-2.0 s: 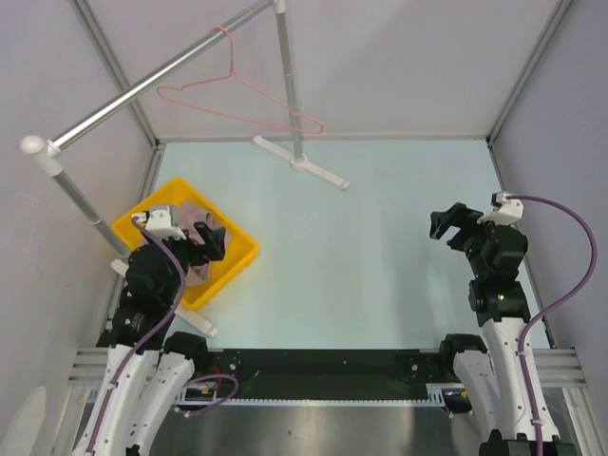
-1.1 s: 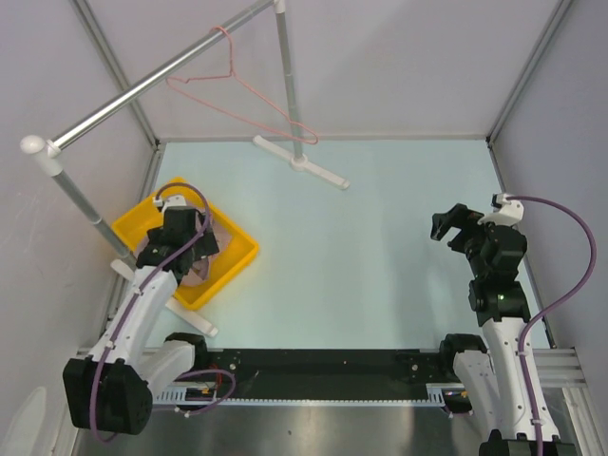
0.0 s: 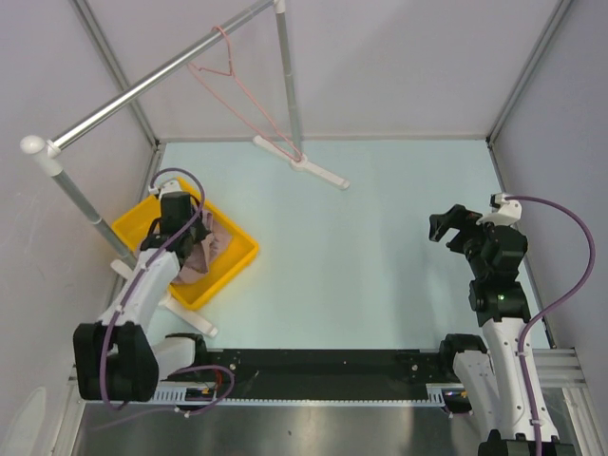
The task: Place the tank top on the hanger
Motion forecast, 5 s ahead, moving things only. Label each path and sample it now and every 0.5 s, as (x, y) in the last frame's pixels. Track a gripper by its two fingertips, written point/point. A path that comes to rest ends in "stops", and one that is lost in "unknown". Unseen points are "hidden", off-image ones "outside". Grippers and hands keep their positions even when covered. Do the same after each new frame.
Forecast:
pink tank top: (188, 243) (202, 234) (251, 222) (342, 206) (359, 245) (354, 261) (351, 263) (350, 262) (354, 262) stops
robot's left gripper: (199, 229)/(199, 229) (197, 202)/(197, 202) (235, 146)/(235, 146) (371, 108)/(371, 108) (322, 197)/(322, 197) (301, 241)/(301, 241) (299, 233)/(299, 233) (292, 230)/(293, 231) (289, 239)/(311, 239) (301, 261)/(320, 264) (312, 263)/(326, 266)
robot's right gripper: (433, 216)/(464, 224) (433, 216)/(464, 224) (425, 217)/(455, 224) (426, 212)/(456, 220) (426, 214)/(456, 221) (365, 252)/(389, 248) (348, 257)/(365, 249) (352, 257)/(352, 257) (390, 223)/(390, 223) (391, 231)/(391, 231) (390, 233)/(390, 233)

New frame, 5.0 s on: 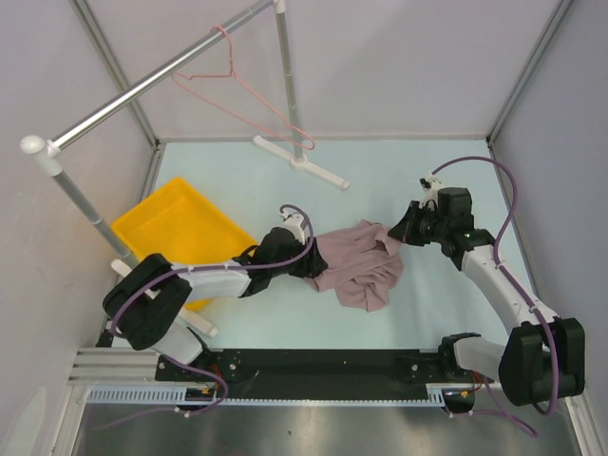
pink tank top: (355, 263) (357, 239) (361, 195) (363, 229) (395, 185) (398, 160) (378, 215) stops
robot's left gripper: (313, 262)/(327, 265) (324, 244)/(324, 244) (283, 140)/(283, 140) (282, 134)/(282, 134) (368, 114)/(368, 114) (350, 112)/(350, 112) (303, 260)/(326, 274) (256, 234)/(285, 243) (225, 239)/(255, 240) stops
robot's right gripper: (390, 233)/(390, 233) (397, 213)/(397, 213) (459, 125)/(459, 125) (478, 125)/(478, 125) (464, 118)/(464, 118) (478, 125)/(478, 125) (402, 244)/(428, 254) (383, 228)/(413, 226) (319, 163)/(351, 143) (269, 127)/(295, 101) (246, 103)/(270, 78)

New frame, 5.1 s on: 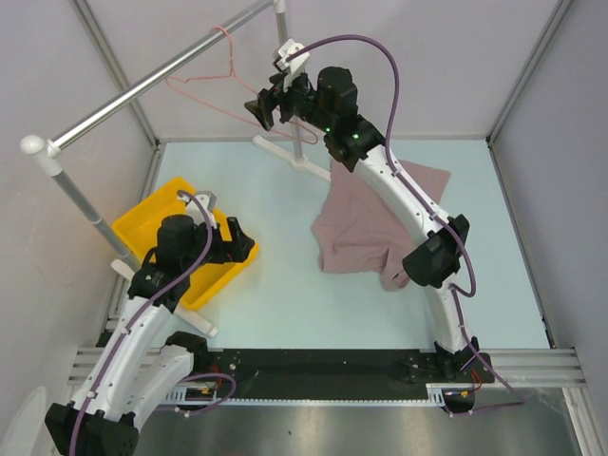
pink wire hanger: (238, 95) (236, 95) (229, 92) (244, 69) (286, 132) (368, 174) (404, 202) (406, 206) (411, 207) stops
robot's left gripper: (222, 240)/(252, 241) (219, 239)/(250, 240) (217, 238)/(248, 239) (216, 238)/(247, 239) (217, 238)/(246, 239) (278, 252)/(303, 263) (322, 261)/(340, 268) (327, 258)/(342, 263) (338, 253)/(338, 253) (333, 220)/(352, 223) (357, 227)/(372, 235)
robot's right gripper: (246, 105)/(269, 80) (258, 110)/(258, 110) (251, 107)/(251, 107) (266, 87)/(266, 87) (302, 139)/(302, 139) (382, 190)/(382, 190) (418, 216)/(418, 216) (418, 223)/(418, 223) (421, 223)/(421, 223) stops

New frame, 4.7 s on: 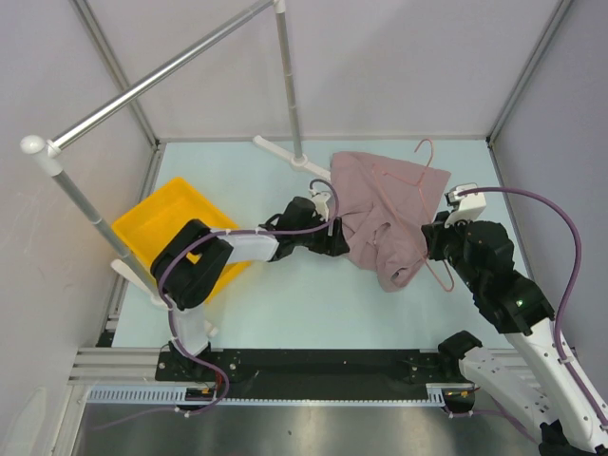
pink tank top: (388, 214) (387, 214) (387, 214) (387, 214) (385, 212) (382, 211) (380, 209) stops
pink wire hanger: (415, 209) (415, 209) (416, 210) (421, 213) (418, 217) (393, 236) (379, 239) (373, 233) (368, 228) (357, 234) (348, 245)
robot's left gripper: (333, 244)/(350, 249) (370, 215)/(382, 222) (362, 219)/(375, 226) (370, 226)/(370, 226) (342, 221)/(342, 221) (327, 212)/(327, 212) (329, 212)/(329, 212) (335, 198)/(335, 198) (320, 204)/(325, 202) (277, 187)/(296, 199) (316, 209)/(329, 235)
robot's right gripper: (425, 226)/(425, 226) (424, 227)/(424, 227) (425, 228)/(425, 228) (427, 229)/(427, 229) (429, 229)/(429, 229) (399, 252)/(399, 252) (394, 252)/(394, 252) (378, 247)/(378, 247) (382, 242)/(382, 242) (371, 247)/(371, 247) (360, 255)/(360, 255)

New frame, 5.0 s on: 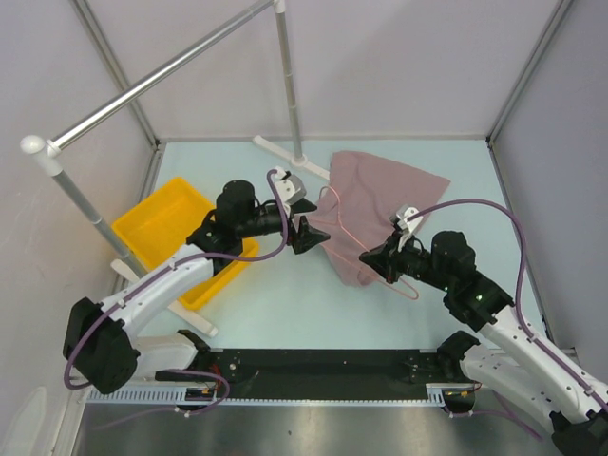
pink tank top: (376, 209) (375, 209) (362, 221) (348, 237) (348, 237) (349, 237) (350, 237) (350, 237) (333, 247) (329, 251) (329, 251)
pink wire hanger: (348, 246) (345, 246) (336, 248) (328, 246) (328, 249) (330, 245) (325, 246) (319, 249) (317, 254) (316, 253) (308, 248)
robot's left gripper: (318, 209)/(331, 236) (336, 221)/(339, 230) (334, 227)/(334, 227) (324, 230)/(324, 230) (317, 235)/(323, 247) (318, 250)/(322, 267) (298, 226)/(305, 249) (305, 231)/(309, 253) (311, 248)/(311, 249) stops
robot's right gripper: (360, 256)/(360, 256) (360, 256)/(360, 256) (360, 248)/(360, 248) (354, 243)/(356, 241) (350, 249)/(350, 249) (352, 245)/(352, 245) (348, 249)/(348, 249) (342, 255)/(342, 255) (339, 254)/(339, 254) (343, 244)/(347, 232) (368, 210)/(393, 195)

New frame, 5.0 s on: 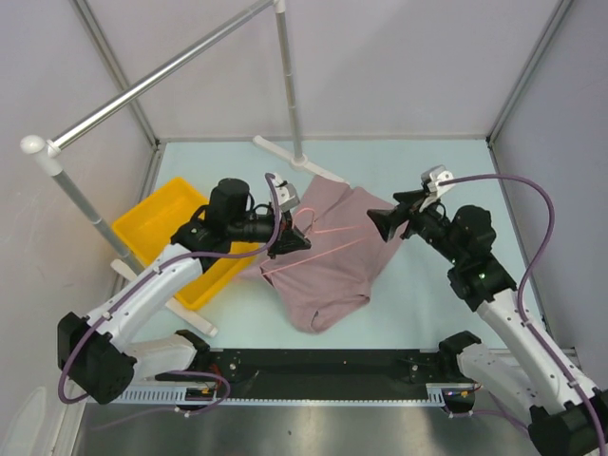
pink tank top: (329, 251) (329, 251) (329, 251) (330, 247) (333, 243) (338, 236) (339, 235) (339, 235) (338, 236) (337, 237) (330, 242)
pink wire hanger: (308, 248) (306, 250) (305, 251) (304, 251) (302, 251) (302, 253) (302, 253) (302, 253) (301, 254) (299, 257) (295, 267)
robot's left gripper: (311, 245)/(311, 245) (300, 249)/(300, 249) (299, 249)/(299, 249) (297, 249)/(297, 249) (297, 250)/(297, 250) (298, 252)/(298, 252) (298, 253)/(298, 253) (299, 254)/(299, 254) (299, 254)/(299, 254) (298, 255)/(298, 255) (293, 267)/(293, 267)
robot's right gripper: (367, 211)/(391, 196) (318, 321)/(333, 301) (305, 339)/(316, 321) (313, 310)/(313, 310) (365, 254)/(365, 254) (393, 222)/(393, 222) (391, 217)/(391, 217) (379, 225)/(379, 225) (346, 230)/(351, 230) (361, 216)/(382, 206) (363, 256)/(373, 231)

